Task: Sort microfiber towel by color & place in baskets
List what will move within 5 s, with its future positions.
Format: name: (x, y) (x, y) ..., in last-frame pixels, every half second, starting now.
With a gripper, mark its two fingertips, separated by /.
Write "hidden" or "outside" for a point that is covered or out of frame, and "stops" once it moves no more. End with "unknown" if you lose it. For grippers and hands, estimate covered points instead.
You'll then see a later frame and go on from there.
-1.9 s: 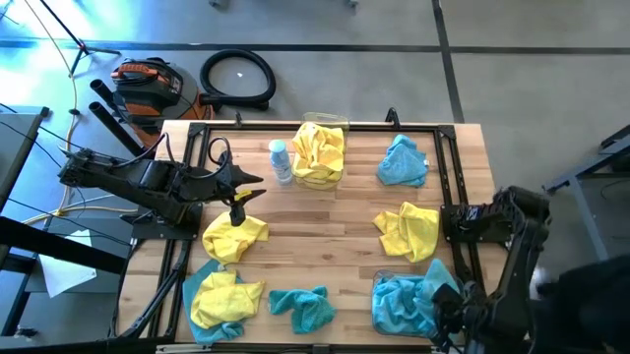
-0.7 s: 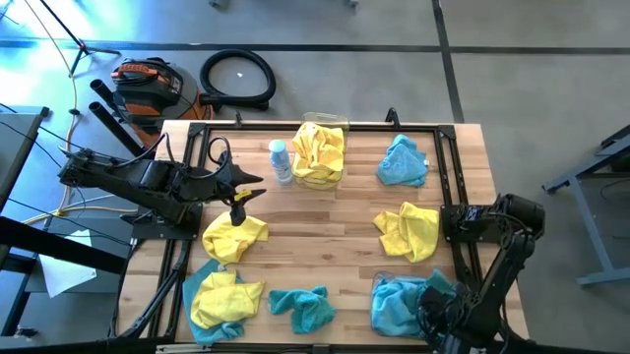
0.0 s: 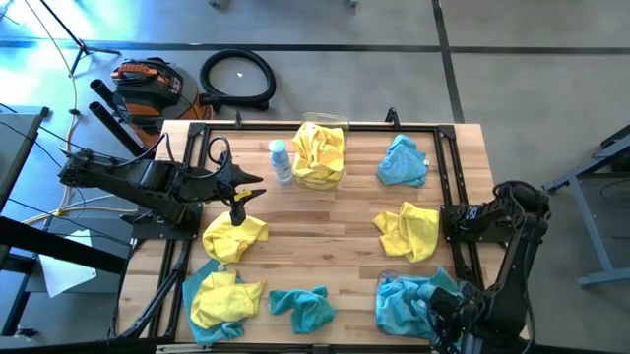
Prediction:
yellow microfiber towel: (408, 231) (408, 231) (408, 231) (408, 231) (407, 231) (400, 230) (379, 215) (358, 177) (337, 139) (322, 144) (317, 152)
robot's left gripper: (263, 180)/(266, 189) (263, 180)/(266, 189) (266, 183)/(269, 191) (267, 184)/(270, 192) (266, 177)/(268, 186) (241, 158)/(244, 167) (234, 154)/(237, 163) stops
robot's right gripper: (438, 323)/(443, 314) (425, 293)/(431, 285) (412, 242)/(420, 238) (411, 236)/(418, 234) (407, 239)/(415, 238) (404, 236)/(406, 236) (385, 222)/(385, 222) (370, 180)/(370, 180) (346, 137)/(346, 137) (326, 142)/(326, 142) (321, 157)/(324, 154)

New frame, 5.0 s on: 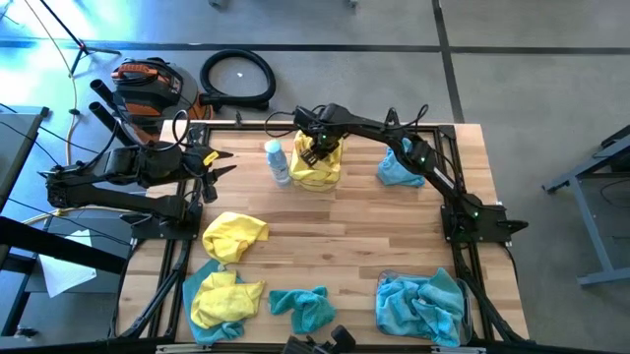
robot's left gripper: (233, 155)/(236, 165) (233, 156)/(236, 165) (233, 156)/(236, 165) (233, 156)/(236, 165) (233, 156)/(236, 165) (233, 156)/(236, 165) (233, 156)/(236, 165) (239, 158)/(243, 167) (261, 169)/(265, 178) (240, 200)/(245, 206) (222, 230)/(228, 235)
robot's right gripper: (321, 157)/(324, 154) (323, 149)/(330, 143) (322, 150)/(328, 145) (330, 174)/(335, 168) (329, 171)/(335, 167) (332, 171)/(339, 168) (332, 158)/(340, 155) (354, 180)/(362, 176) (375, 211)/(382, 208) (379, 218)/(386, 214) (378, 218)/(385, 214)

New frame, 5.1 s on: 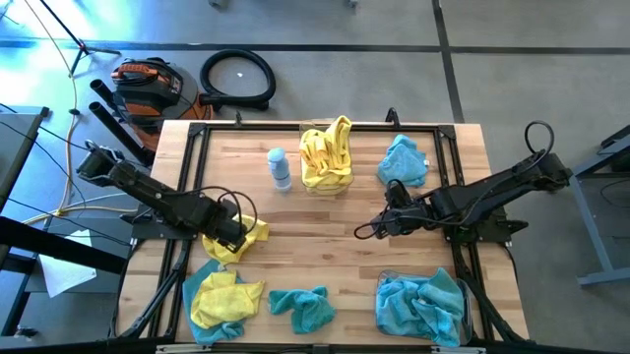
yellow microfiber towel: (233, 236) (233, 237) (259, 233) (299, 220) (329, 208) (326, 205) (328, 205) (332, 175) (324, 157) stops
robot's left gripper: (220, 231)/(226, 236) (225, 239)/(227, 240) (255, 229)/(255, 229) (289, 213)/(289, 213) (331, 198)/(331, 198) (339, 193)/(339, 195) (319, 181)/(321, 189) (271, 172)/(273, 181) (247, 174)/(249, 182) (245, 175)/(246, 183) (243, 176)/(244, 184)
robot's right gripper: (377, 217)/(384, 213) (374, 217)/(381, 213) (358, 209)/(364, 204) (334, 205)/(339, 188) (330, 210)/(334, 189) (330, 201)/(333, 191) (332, 198)/(333, 195) (337, 164)/(338, 164) (332, 143)/(332, 142) (315, 160)/(318, 159) (313, 164)/(323, 159)

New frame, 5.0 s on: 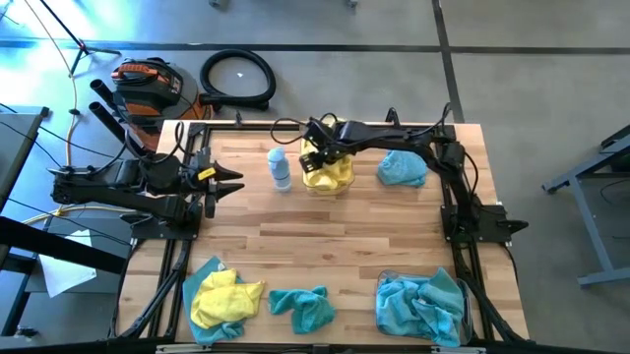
robot's left gripper: (243, 176)/(244, 184) (243, 176)/(244, 184) (243, 176)/(244, 183) (241, 168)/(243, 175) (238, 160)/(241, 167) (235, 155)/(240, 162) (236, 155)/(240, 162) (236, 155)/(240, 162) (236, 155)/(240, 163) (250, 164)/(252, 169) (268, 188)/(271, 194)
robot's right gripper: (313, 164)/(323, 159) (324, 142)/(335, 137) (326, 150)/(337, 144) (331, 159)/(341, 153) (327, 152)/(338, 147) (318, 166)/(329, 161) (317, 173)/(328, 168) (316, 161)/(327, 156) (327, 173)/(338, 166) (361, 204)/(374, 198) (371, 226)/(381, 220)

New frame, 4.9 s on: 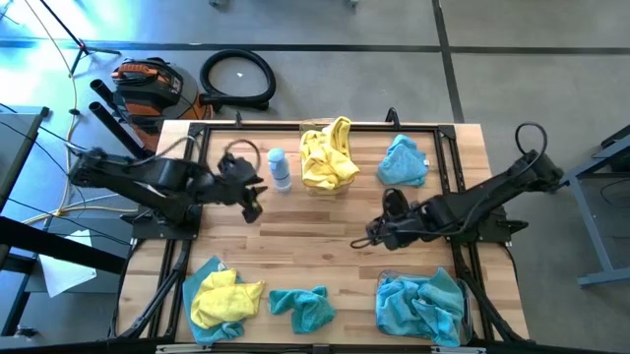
teal microfiber towel: (304, 308) (304, 308) (304, 308) (304, 308) (304, 309) (301, 291) (315, 253) (306, 257) (306, 246) (317, 236) (321, 241)
robot's left gripper: (263, 180)/(266, 186) (287, 227)/(289, 234) (296, 272)/(296, 279) (300, 288)/(300, 295) (298, 298)/(298, 304) (292, 275)/(292, 275) (310, 245)/(310, 245) (316, 231)/(316, 231) (307, 231)/(307, 231) (319, 222)/(319, 222) (321, 216)/(321, 219)
robot's right gripper: (371, 223)/(381, 217) (370, 230)/(380, 222) (363, 235)/(372, 225) (361, 236)/(369, 227) (361, 236)/(369, 227) (353, 246)/(359, 235) (320, 245)/(323, 228) (312, 250)/(314, 234) (313, 240)/(315, 224) (312, 236)/(315, 221) (319, 236)/(319, 234)

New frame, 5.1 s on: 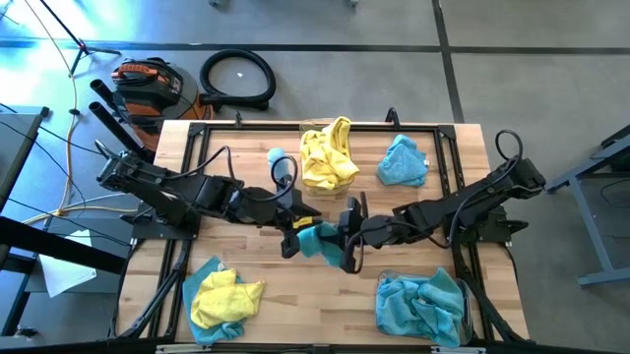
teal microfiber towel: (322, 243) (351, 265) (381, 286) (405, 304) stops
robot's left gripper: (321, 215)/(322, 220) (299, 218)/(300, 227) (263, 217)/(263, 225) (251, 213)/(250, 221) (251, 216)/(250, 224) (251, 216)/(250, 224) (251, 216)/(250, 224) (251, 216)/(250, 224) (253, 212)/(251, 220) (254, 208)/(253, 216) (255, 207)/(254, 215)
robot's right gripper: (319, 237)/(320, 234) (354, 247)/(354, 246) (404, 291)/(404, 291) (394, 296)/(394, 296) (393, 301)/(393, 301) (382, 304)/(385, 303) (388, 306)/(398, 301) (395, 309)/(407, 303) (356, 273)/(366, 267) (312, 249)/(320, 242) (296, 250)/(302, 242)

